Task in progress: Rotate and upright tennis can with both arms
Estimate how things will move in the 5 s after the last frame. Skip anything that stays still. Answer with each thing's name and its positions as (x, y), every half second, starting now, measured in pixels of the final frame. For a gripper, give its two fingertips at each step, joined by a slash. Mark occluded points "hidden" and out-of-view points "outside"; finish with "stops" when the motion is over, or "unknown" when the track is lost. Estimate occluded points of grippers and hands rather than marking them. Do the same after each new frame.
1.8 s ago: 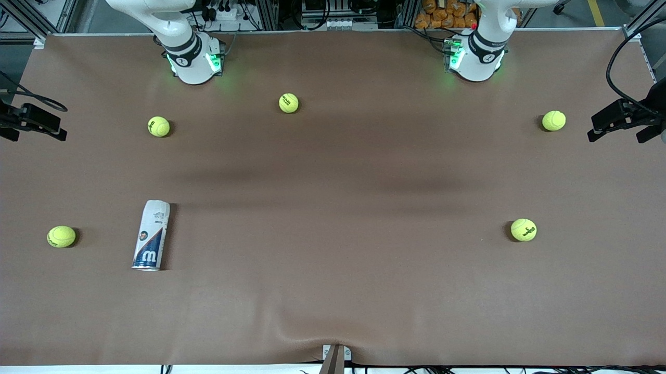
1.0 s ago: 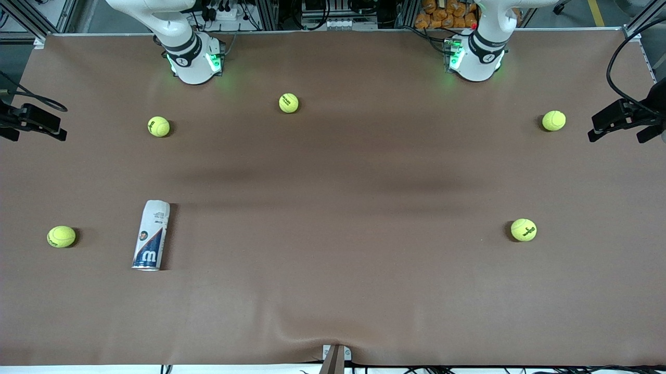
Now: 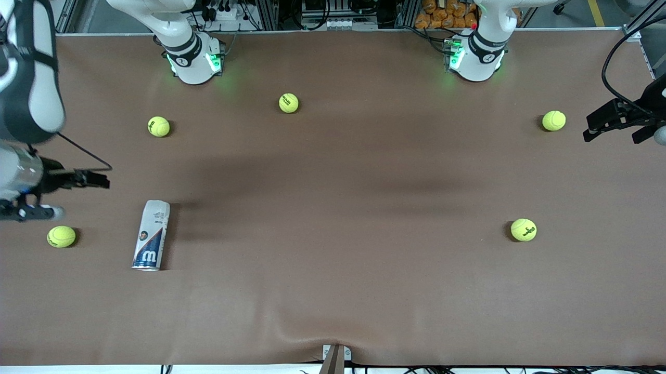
clear tennis ball can with white and blue label: (151, 235) (151, 235) (151, 235) (151, 235) (151, 235) (152, 235) (150, 234) (161, 238) (231, 242) (285, 230) (316, 215)
robot's left gripper: (587, 138)/(632, 139) (586, 138)/(631, 139) (586, 138)/(631, 139) (585, 137)/(630, 138) (584, 137)/(629, 138) (585, 137)/(630, 138) (585, 137)/(630, 138) (585, 137)/(630, 138) (584, 137)/(629, 138) (583, 139)/(627, 140) (574, 144)/(618, 145)
robot's right gripper: (72, 186)/(107, 185) (103, 217)/(135, 213) (118, 227)/(147, 222) (125, 235)/(154, 230) (131, 234)/(159, 230) (138, 233)/(164, 229) (142, 231)/(165, 228) (142, 237)/(161, 231) (204, 251)/(220, 235) (283, 237)/(291, 217) (313, 227)/(315, 208)

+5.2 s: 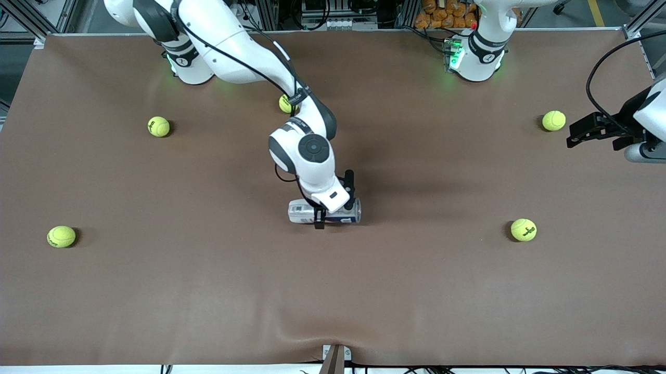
robot's left gripper: (569, 144)/(612, 146) (556, 150)/(596, 153) (541, 158)/(577, 161) (497, 171)/(522, 175) (466, 192)/(482, 196) (444, 206)/(453, 208) (403, 207)/(410, 208) (391, 206)/(396, 208) (366, 205)/(373, 205) (367, 206)/(374, 206) (360, 207)/(364, 207)
robot's right gripper: (321, 223)/(322, 205) (327, 221)/(327, 198) (329, 215)/(330, 189) (308, 208)/(318, 180) (240, 218)/(266, 192) (146, 212)/(182, 190) (82, 198)/(120, 183) (56, 167)/(96, 162) (18, 143)/(59, 143) (28, 137)/(69, 138) (29, 135)/(70, 137)

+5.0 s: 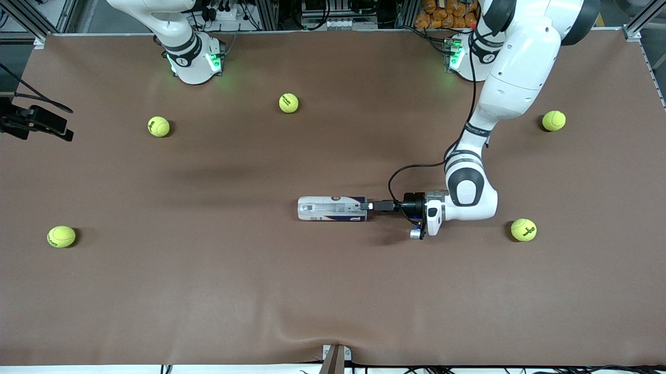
clear tennis ball can with white and blue label: (332, 208) (332, 207) (334, 207) (338, 204) (345, 201) (346, 192) (353, 185) (351, 190) stops
robot's left gripper: (360, 207)/(365, 207) (356, 205)/(358, 205) (355, 207)/(356, 207) (354, 206)/(355, 206) (350, 201)/(351, 201) (337, 181)/(339, 180) (345, 174)/(347, 173) (339, 179)/(340, 178) (335, 180)/(337, 180) stops
robot's right gripper: (29, 135)/(70, 137) (24, 131)/(66, 132) (24, 131)/(66, 132) (20, 130)/(62, 132) (17, 130)/(58, 132) (16, 131)/(56, 133) (14, 126)/(55, 129) (15, 123)/(56, 126) (7, 122)/(48, 125) outside/(40, 124) outside/(39, 124)

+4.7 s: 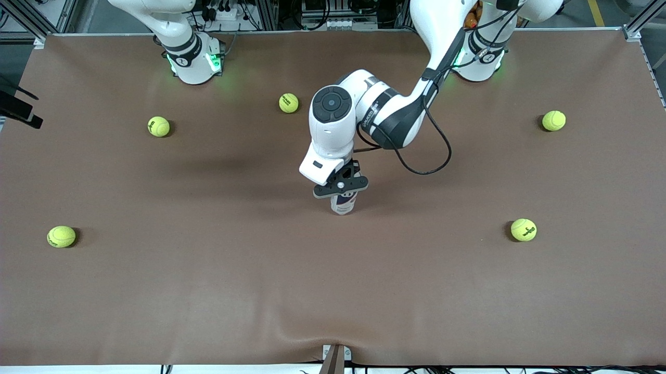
robot's left gripper: (333, 183)/(335, 183) (335, 183)/(337, 183) (329, 189)/(341, 186) (323, 189)/(345, 185) (327, 182)/(359, 174) (346, 183)/(381, 174) (416, 174)/(456, 165) (461, 181)/(503, 172) (564, 191)/(609, 185) (558, 185)/(605, 181) (588, 150)/(635, 146)

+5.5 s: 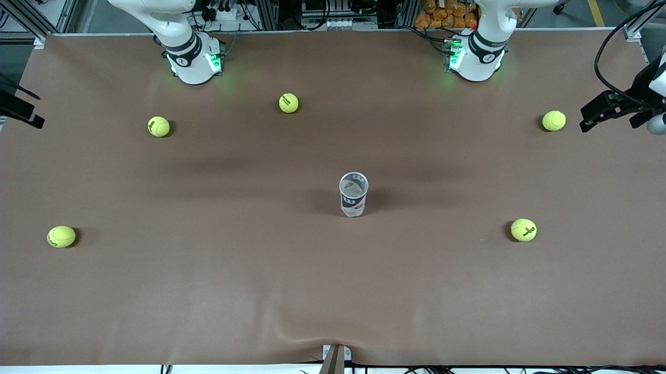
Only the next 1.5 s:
robot's left gripper: (584, 129)/(630, 124) (589, 135)/(636, 131) (599, 134)/(645, 131) (597, 133)/(643, 131)

